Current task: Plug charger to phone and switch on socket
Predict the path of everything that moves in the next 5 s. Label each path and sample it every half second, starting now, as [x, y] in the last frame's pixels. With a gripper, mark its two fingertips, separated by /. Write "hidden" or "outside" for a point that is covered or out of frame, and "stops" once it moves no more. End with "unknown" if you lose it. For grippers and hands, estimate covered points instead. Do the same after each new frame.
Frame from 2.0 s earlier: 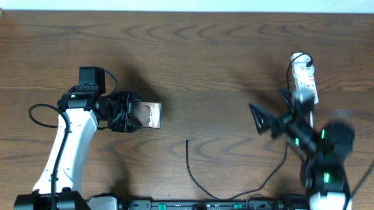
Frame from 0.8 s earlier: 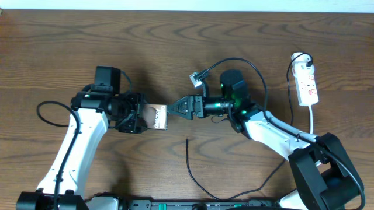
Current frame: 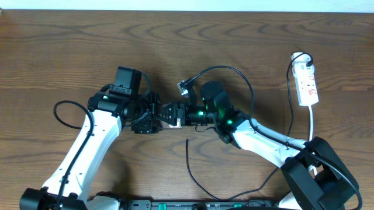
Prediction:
Galaxy smartphone: [161, 116] [163, 116] [163, 115] [163, 115] [168, 112] [186, 104] [203, 88] [210, 76] [202, 76] [190, 77] [178, 79]
robot's left gripper: [160, 126]/[161, 105] [162, 125]/[163, 104] [162, 124]/[163, 103] [162, 125]/[162, 103] [163, 125]/[163, 101] [163, 123]/[165, 99] [169, 93]/[180, 75] [178, 78]/[185, 66] [169, 94]/[168, 79] [169, 90]/[165, 74] [163, 87]/[158, 71]
robot's right gripper: [155, 114]/[165, 115] [158, 114]/[163, 115] [160, 114]/[162, 114] [162, 114]/[162, 114] [165, 112]/[165, 112] [187, 104]/[187, 104] [208, 87]/[208, 88] [217, 73]/[217, 73] [214, 66]/[215, 66] [189, 73]/[189, 73] [181, 78]/[181, 79]

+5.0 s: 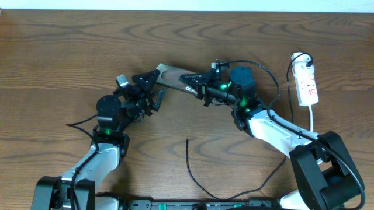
Galaxy smartphone: [178, 79] [172, 87] [168, 94] [168, 95] [168, 95] [168, 93] [167, 92] [166, 90] [164, 89] stops
robot's left gripper: [163, 87]/[158, 71] [161, 90]/[157, 73] [159, 89]/[155, 73] [158, 97]/[153, 76] [159, 90]/[154, 70] [158, 85]/[156, 76] [158, 84]/[156, 77] [157, 84]/[156, 78] [157, 82]/[156, 79] stops
robot's right gripper: [181, 78]/[181, 79] [172, 86]/[172, 87] [170, 94]/[170, 95] [170, 94]/[171, 94] [170, 93]/[171, 93] [170, 92]/[170, 92] [170, 91]/[170, 91] [169, 88]/[169, 88] stops

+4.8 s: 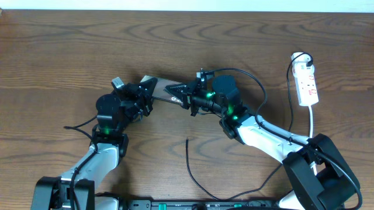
Galaxy smartphone: [162, 90] [163, 90] [164, 91] [151, 98] [148, 116] [125, 117] [101, 116] [84, 119] stops
robot's left gripper: [155, 80]/[155, 79] [155, 80]/[155, 80] [154, 80]/[154, 80] [126, 79]/[126, 79] [145, 99]/[145, 99] [143, 103]/[143, 103] [88, 101]/[88, 101] [74, 105]/[73, 105] stops
robot's right gripper: [166, 89]/[166, 89] [165, 85]/[167, 93] [164, 78]/[168, 99] [165, 78]/[171, 96] [163, 82]/[174, 89] [175, 86]/[191, 90] [186, 87]/[210, 90] [174, 119]/[200, 118] [172, 132]/[198, 132] [172, 140]/[195, 140] [171, 146]/[196, 147]

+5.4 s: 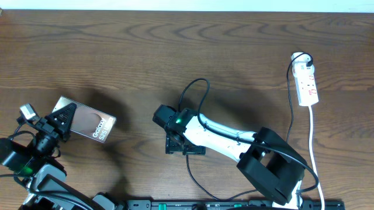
black charger cable: [275, 171] [275, 171] [275, 171] [275, 171] [275, 171] [275, 171] [275, 171] [275, 171] [280, 173] [284, 174] [287, 177]
robot's right gripper: [174, 149]/[196, 150] [177, 149]/[193, 150] [180, 148]/[191, 148] [183, 148]/[188, 148] [184, 148]/[187, 148] [183, 147]/[188, 147] [186, 146]/[187, 146] [185, 149]/[185, 149] [182, 139]/[182, 139] [202, 137]/[202, 137] [212, 140]/[212, 140]

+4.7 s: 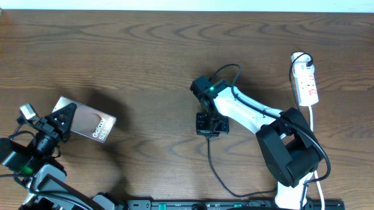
Galaxy smartphone: [84, 119] [84, 119] [84, 119] [84, 119] [84, 119] [84, 119] [89, 118] [101, 116] [115, 116] [128, 117] [133, 118]
black charger cable: [286, 175] [288, 178] [288, 179] [287, 179] [277, 168] [267, 157] [260, 151] [258, 152] [257, 156] [257, 161] [257, 163]
robot's left gripper: [74, 105]/[74, 105] [74, 105]/[74, 105] [74, 105]/[74, 105] [74, 105]/[74, 105] [74, 105]/[74, 105] [74, 105]/[74, 105] [74, 105]/[73, 105] [87, 102]/[87, 102] [115, 99]/[115, 99] [123, 100]/[123, 100] [132, 101]/[132, 101]
robot's right gripper: [208, 137]/[208, 137] [214, 143]/[214, 143] [213, 151]/[213, 151] [206, 148]/[206, 148] [196, 126]/[196, 126] [168, 114]/[168, 114] [155, 119]/[155, 119] [152, 132]/[152, 132] [156, 139]/[156, 139] [158, 152]/[158, 152] [157, 154]/[157, 154]

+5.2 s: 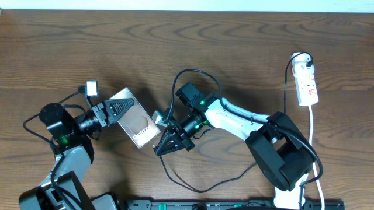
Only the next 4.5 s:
robot's left gripper: [132, 101]/[132, 101] [137, 102]/[137, 102] [138, 102]/[138, 102] stops

